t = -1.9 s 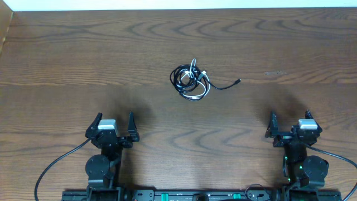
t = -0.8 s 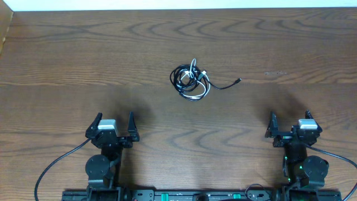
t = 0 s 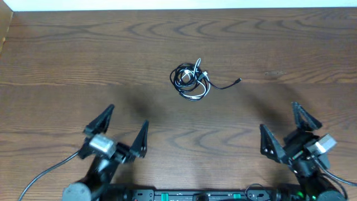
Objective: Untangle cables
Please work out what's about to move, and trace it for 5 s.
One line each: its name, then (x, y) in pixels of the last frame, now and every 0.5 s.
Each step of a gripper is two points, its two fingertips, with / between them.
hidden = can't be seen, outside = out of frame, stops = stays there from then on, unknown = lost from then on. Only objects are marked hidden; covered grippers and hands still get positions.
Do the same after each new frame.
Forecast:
white cable: (196, 80) (197, 80) (197, 80) (197, 80) (197, 81) (195, 78) (194, 72) (219, 64) (216, 46) (205, 44) (204, 52)
thick black cable: (188, 81) (188, 80) (188, 80) (188, 80) (188, 80) (188, 79) (188, 78) (214, 95) (210, 84) (211, 87) (211, 89)
thin black cable: (196, 82) (196, 82) (196, 82) (196, 82) (196, 81) (196, 81) (197, 78) (218, 91) (211, 80) (211, 83) (211, 84)
robot's left gripper: (112, 107)/(146, 123) (112, 100)/(143, 105) (140, 99)/(162, 95) (135, 108)/(158, 98) (136, 109)/(158, 100) (135, 109)/(158, 99) (145, 111)/(168, 104) (164, 113)/(188, 111) (160, 112)/(185, 110) stops
robot's right gripper: (265, 125)/(294, 104) (253, 109)/(277, 96) (211, 100)/(230, 98) (194, 62)/(219, 61) (191, 66)/(202, 69) (195, 65)/(195, 65) (189, 35)/(189, 35) (211, 12)/(211, 12) outside outside (224, 0)/(224, 0)

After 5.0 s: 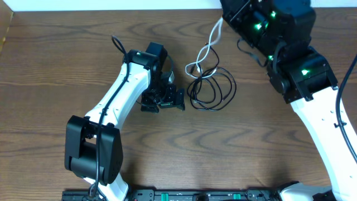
white cable: (204, 52) (207, 37) (205, 63) (201, 68) (205, 79) (185, 107) (186, 104) (185, 99) (184, 98) (179, 91) (157, 69)
robot's left gripper: (160, 110)/(185, 109) (160, 110)/(185, 108) (160, 109)/(185, 107) (163, 109)/(187, 106) (149, 100)/(166, 92) (162, 95)/(169, 74) (171, 85)/(171, 67) (171, 80)/(171, 71) (171, 76)/(171, 75) (169, 63)/(170, 62) outside
robot's right gripper: (224, 0)/(224, 0) outside outside (200, 25)/(200, 25) (201, 50)/(201, 50) (178, 95)/(178, 95) (177, 92)/(177, 92) (176, 92)/(176, 92) (175, 95)/(176, 90) (178, 94)/(196, 73) (203, 76)/(233, 70)

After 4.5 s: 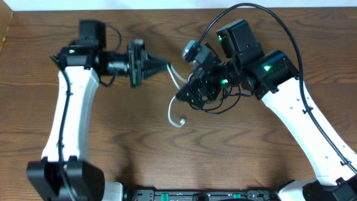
white cable: (179, 91) (157, 69) (136, 46) (114, 24) (106, 22) (85, 32) (71, 41) stops
robot's left gripper: (169, 63)/(170, 62) outside outside outside outside (23, 45)/(39, 28) (40, 47)/(55, 31) (73, 56)/(88, 43) (72, 49)/(84, 38) (46, 57)/(64, 41) (77, 56)/(81, 52)
robot's right gripper: (178, 94)/(196, 73) (203, 76)/(233, 70) (205, 88)/(233, 85) (204, 96)/(231, 94) (207, 106)/(233, 105) (207, 107)/(232, 105) (206, 107)/(232, 106) (205, 108)/(231, 106) (206, 109)/(231, 107) (203, 110)/(228, 107) (203, 109)/(228, 107)

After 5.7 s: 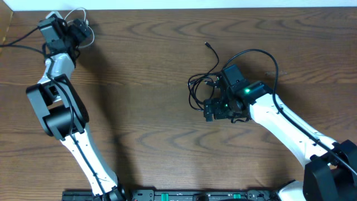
thick black cable: (214, 92) (214, 92) (214, 92) (214, 92) (214, 92) (214, 92) (214, 92) (214, 91) (204, 91) (190, 90) (181, 90)
robot's left gripper: (64, 33)/(81, 21) (59, 34)/(74, 17) (145, 83)/(165, 75) (181, 93)/(204, 91) (210, 96)/(231, 109) (214, 93)/(232, 107) (222, 101)/(223, 102) (232, 80)/(233, 80) (201, 19)/(203, 20) (120, 24)/(121, 24) (119, 65)/(128, 61)
robot's right gripper: (205, 114)/(230, 112) (233, 103)/(257, 111) (235, 97)/(259, 107) (257, 93)/(278, 108) (271, 92)/(292, 108) (285, 93)/(306, 112) stops

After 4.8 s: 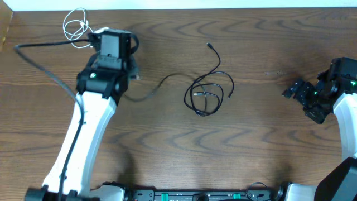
thick black cable: (181, 90) (180, 90) (180, 90) (180, 90) (180, 90) (185, 74) (152, 52) (166, 49) (152, 47) (132, 57) (92, 69)
thin black cable: (208, 89) (208, 89) (208, 89) (208, 89) (208, 89) (214, 88) (208, 107) (201, 110) stops
robot's left gripper: (112, 61)/(119, 58) (159, 83)/(173, 79) (197, 97)/(214, 97) (206, 99)/(216, 100) (208, 98)/(209, 98) (216, 50)/(217, 51) outside (178, 10)/(179, 10) (161, 21)/(162, 21) (97, 23)/(98, 22) (15, 60)/(16, 59)

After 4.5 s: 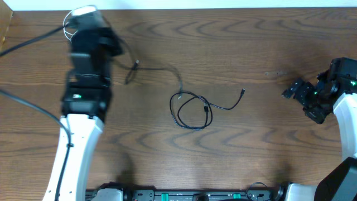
thick black cable: (132, 57) (92, 69) (52, 80) (43, 83) (47, 82) (47, 82) (47, 82) (47, 81) (47, 80) (47, 89) (48, 94)
robot's left gripper: (97, 23)/(98, 22) (15, 60)/(16, 59) outside outside/(4, 69) outside/(14, 41) (95, 62)/(115, 50) (112, 69)/(113, 68) (77, 30)/(78, 30) (48, 33)/(49, 32) (9, 78)/(9, 75) (24, 115)/(19, 90)

